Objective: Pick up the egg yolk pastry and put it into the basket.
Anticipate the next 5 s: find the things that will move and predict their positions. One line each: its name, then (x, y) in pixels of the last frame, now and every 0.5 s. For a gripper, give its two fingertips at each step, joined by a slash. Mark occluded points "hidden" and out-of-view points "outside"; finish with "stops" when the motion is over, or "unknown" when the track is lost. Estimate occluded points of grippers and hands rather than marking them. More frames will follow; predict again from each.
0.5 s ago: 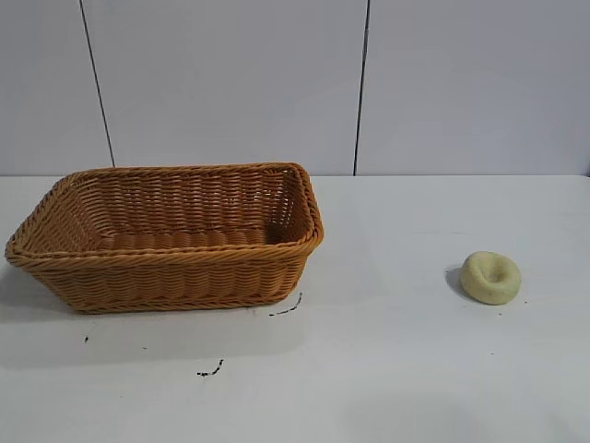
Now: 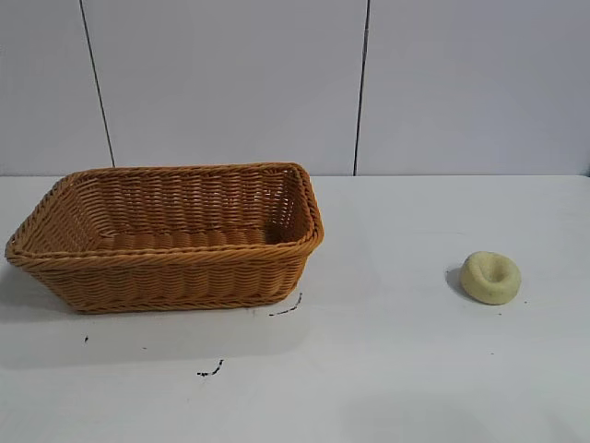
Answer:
pale yellow egg yolk pastry: (490, 277) (490, 277) (490, 277) (490, 277) (490, 277) (490, 277) (490, 277) (499, 245) (516, 138) (419, 104) (323, 156)
black robot gripper: outside outside outside (577, 110)/(588, 113) (506, 158)/(588, 160) (466, 231)/(556, 232) (449, 288)/(533, 288) (481, 258)/(520, 243) (497, 152)/(538, 132) (401, 116)/(438, 96) (297, 162)/(346, 143)

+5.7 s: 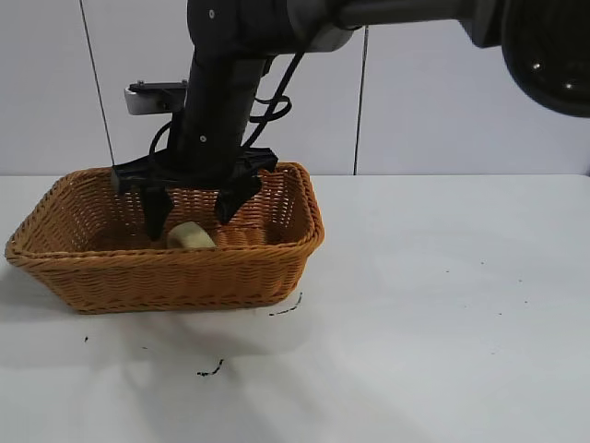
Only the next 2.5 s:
black robot gripper: (154, 239)/(222, 223) (232, 138)/(311, 126) (401, 107)/(480, 101) (461, 91)/(546, 95) outside outside

